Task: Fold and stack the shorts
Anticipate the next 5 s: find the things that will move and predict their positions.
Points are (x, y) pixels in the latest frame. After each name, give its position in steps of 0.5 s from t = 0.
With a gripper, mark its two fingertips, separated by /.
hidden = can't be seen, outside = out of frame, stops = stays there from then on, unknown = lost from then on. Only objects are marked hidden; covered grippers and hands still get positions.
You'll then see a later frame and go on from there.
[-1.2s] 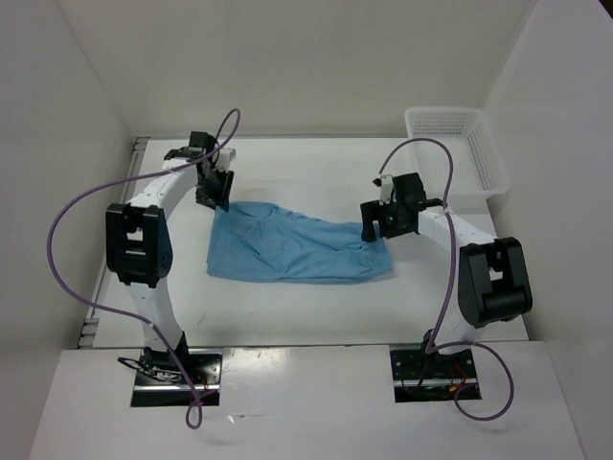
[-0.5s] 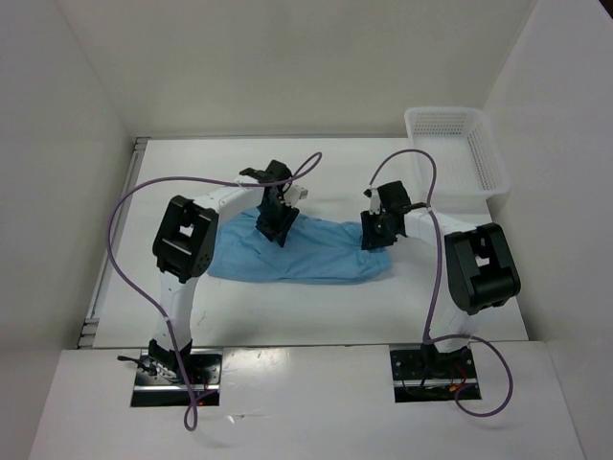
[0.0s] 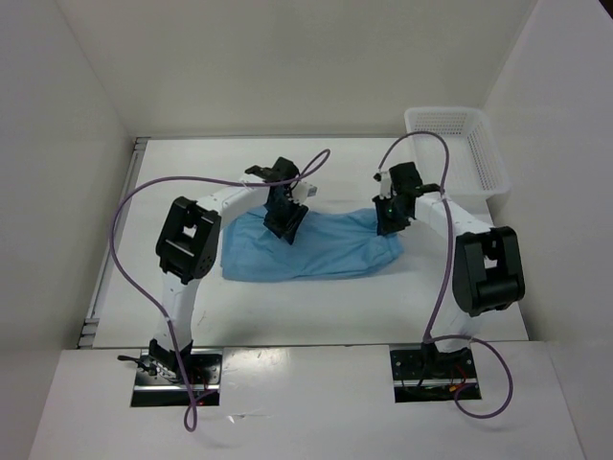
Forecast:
blue shorts: (305, 245) (347, 233) (352, 230) (334, 233) (321, 239) (313, 233) (312, 232) (312, 232) (310, 237) (305, 232) (299, 236)
robot's left gripper: (282, 237)/(292, 243) (262, 225)/(278, 232) (274, 232)/(287, 236) (287, 238)/(287, 238) (282, 236)/(282, 236) (258, 227)/(267, 225) (237, 190)/(253, 192) (296, 242)/(310, 249) (311, 249)/(311, 249) (289, 229)/(289, 229) (262, 274)/(265, 276)
robot's right gripper: (380, 233)/(382, 233) (417, 211)/(418, 211) (400, 204)/(402, 204) (343, 203)/(345, 203) (304, 220)/(306, 219) (235, 251)/(249, 232) (311, 212)/(330, 198) (357, 238)/(376, 227) (354, 244)/(372, 233) (352, 250)/(369, 237) (343, 256)/(358, 240)

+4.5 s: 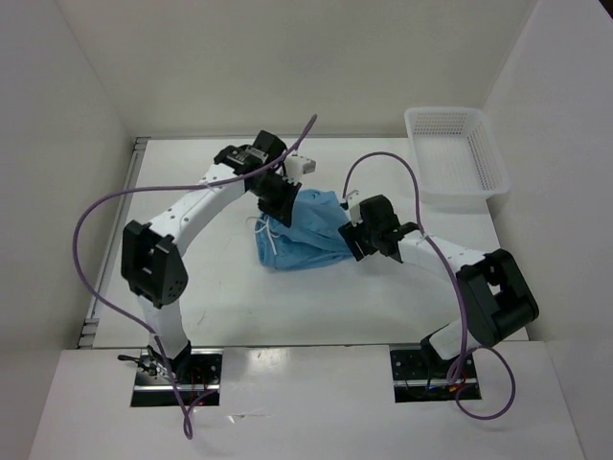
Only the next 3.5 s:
blue shorts: (306, 232) (299, 236) (293, 240) (289, 240) (290, 237) stops
robot's left gripper: (291, 226)/(291, 226) (262, 275)/(265, 276) (241, 230)/(260, 234) (254, 237)/(262, 238) (252, 221)/(257, 222) (245, 215)/(259, 218) (212, 200)/(235, 202) (136, 220)/(166, 213)
robot's right gripper: (352, 249)/(370, 237) (343, 256)/(359, 240) (340, 257)/(355, 240) (332, 260)/(340, 249) (329, 268)/(329, 268) (327, 275)/(336, 252) (387, 183)/(416, 165) (435, 194)/(470, 189)

